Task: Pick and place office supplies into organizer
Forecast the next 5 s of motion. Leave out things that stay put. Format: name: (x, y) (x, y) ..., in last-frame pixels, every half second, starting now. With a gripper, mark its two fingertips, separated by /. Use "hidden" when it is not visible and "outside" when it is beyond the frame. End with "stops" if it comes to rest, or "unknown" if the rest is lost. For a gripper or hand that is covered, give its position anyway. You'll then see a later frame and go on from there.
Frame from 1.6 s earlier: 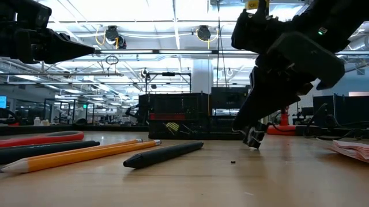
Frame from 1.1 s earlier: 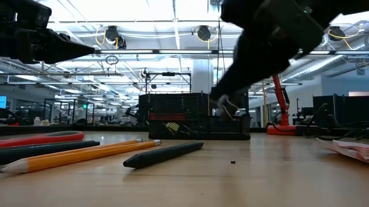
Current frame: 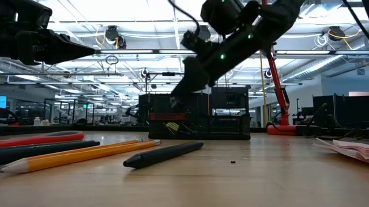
black binder clip: (176, 105) (177, 116) (179, 125) (183, 128) (184, 128) (185, 129) stops
robot's left gripper: (94, 52)/(93, 52) (94, 52)/(93, 52) (94, 52)/(93, 52) (94, 52)/(93, 52) (95, 53)/(94, 53) (96, 47)/(96, 47) (88, 44)/(87, 43) (35, 79)/(34, 78) outside outside outside
robot's right gripper: (171, 96)/(171, 96) (173, 116)/(173, 116) (173, 117)/(174, 116) (166, 108)/(169, 106) (174, 60)/(174, 60) (225, 42)/(225, 42) (248, 51)/(248, 51) (253, 58)/(253, 58) (254, 49)/(254, 49) stops

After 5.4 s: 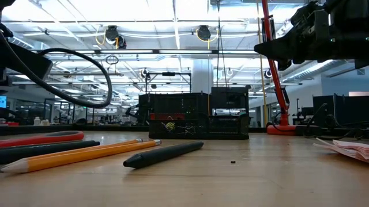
slim black pen: hidden hidden hidden (69, 103) (125, 67) (174, 49) (186, 72) (187, 94) (183, 105) (183, 108) (182, 110)
robot's left gripper: outside outside outside (67, 114)/(65, 116) (150, 52)/(150, 53) (185, 35)/(185, 34) (197, 62)/(197, 62) (195, 82)/(196, 82) (193, 96)/(193, 96) (192, 96)/(194, 95) (176, 64)/(176, 62)

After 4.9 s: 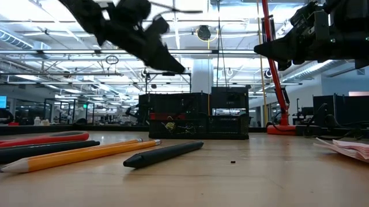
black binder clip: (186, 130) (186, 130) (186, 130) (186, 130) (186, 130) (186, 130) (186, 130) (186, 130) (186, 130) (186, 130) (175, 130)
slim black pen: (182, 110) (182, 110) (182, 110) (182, 110) (182, 110) (182, 110) (182, 110) (182, 110) (182, 110) (181, 110) (171, 111)
red-handled scissors: (40, 140) (40, 140) (40, 140) (40, 140) (39, 140) (48, 130) (100, 86) (167, 37) (181, 54) (187, 76) (185, 88)
black mesh desk organizer: (198, 118) (198, 118) (198, 118) (198, 118) (198, 118) (198, 118) (198, 118) (198, 118) (198, 118) (198, 118) (188, 118)
robot's left gripper: (183, 71)/(184, 70) (136, 73)/(130, 66) (83, 107)/(71, 102) (84, 135)/(68, 134) (86, 143)/(75, 144) (91, 135)/(86, 136) (149, 63)/(147, 65) (182, 17)/(182, 18) (195, 31)/(195, 32) (203, 65)/(203, 66) (212, 65)/(212, 67)

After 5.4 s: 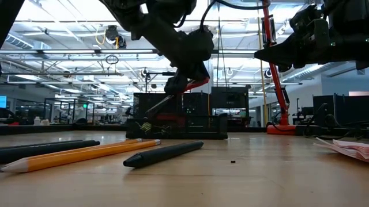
red-handled scissors: (179, 92) (179, 88) (173, 86) (167, 89) (166, 92) stops
robot's left gripper: (206, 80)/(206, 82) (208, 64)/(208, 65) (186, 66)/(186, 67) (183, 66)/(183, 67) (183, 72)/(183, 73) (187, 71)/(187, 80) (188, 59)/(189, 72) (185, 61)/(186, 77) (177, 55)/(179, 77) (173, 29)/(176, 52) (147, 36)/(147, 37)

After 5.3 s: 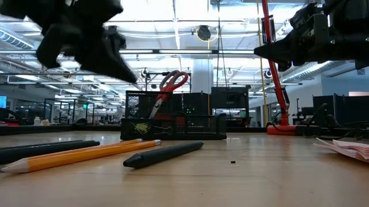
robot's left gripper: (135, 81)/(134, 81) (123, 114)/(123, 115) (130, 138)/(130, 138) (133, 133)/(132, 134) (127, 81)/(127, 81) (132, 90)/(132, 90) (140, 98)/(140, 98) (140, 105)/(140, 105) (135, 90)/(135, 90) (111, 57)/(111, 57) (103, 63)/(103, 63)

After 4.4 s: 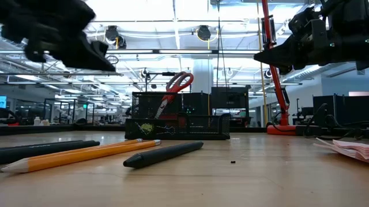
black click pen: (164, 154) (164, 154) (164, 154) (164, 154) (164, 154) (164, 154) (164, 154) (163, 154) (157, 153) (154, 150) (161, 147)
robot's left gripper: (114, 69)/(114, 69) (104, 65)/(104, 65) (95, 59)/(95, 59) (95, 58)/(93, 58) (95, 80)/(94, 79) (95, 79)/(94, 79) (95, 81)/(94, 81) (95, 82)/(94, 81) (94, 83)/(93, 83) stops
robot's right gripper: (253, 57)/(253, 57) (253, 57)/(253, 57) (255, 60)/(255, 60) (249, 59)/(248, 59) (213, 69)/(207, 69) (208, 90)/(185, 91) (195, 115)/(176, 112) (194, 147)/(173, 140) (197, 160)/(179, 155) (196, 172)/(193, 171) (184, 119)/(182, 118)

